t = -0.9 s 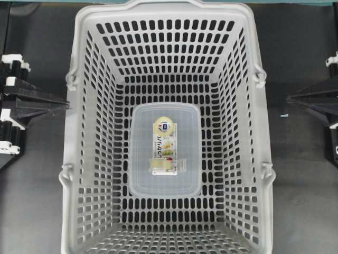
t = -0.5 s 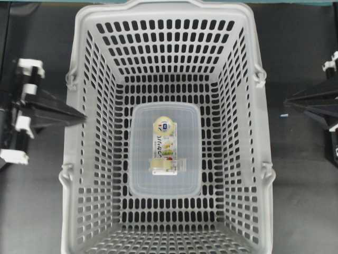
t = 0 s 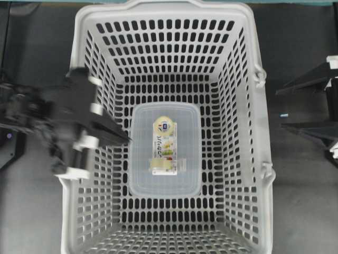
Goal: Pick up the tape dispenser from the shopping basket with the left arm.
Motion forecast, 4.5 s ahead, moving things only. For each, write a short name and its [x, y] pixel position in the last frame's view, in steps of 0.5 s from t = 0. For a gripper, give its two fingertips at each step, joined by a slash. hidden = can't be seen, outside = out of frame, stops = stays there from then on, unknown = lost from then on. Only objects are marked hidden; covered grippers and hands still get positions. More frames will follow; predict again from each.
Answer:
clear tape dispenser with yellowish tape: [167, 165] [167, 165] [167, 165] [167, 165] [168, 141] stops
left gripper: [131, 139]/[130, 142] [158, 137]/[157, 172] [160, 147]/[159, 172] [162, 157]/[160, 171] [161, 132]/[160, 148] stops

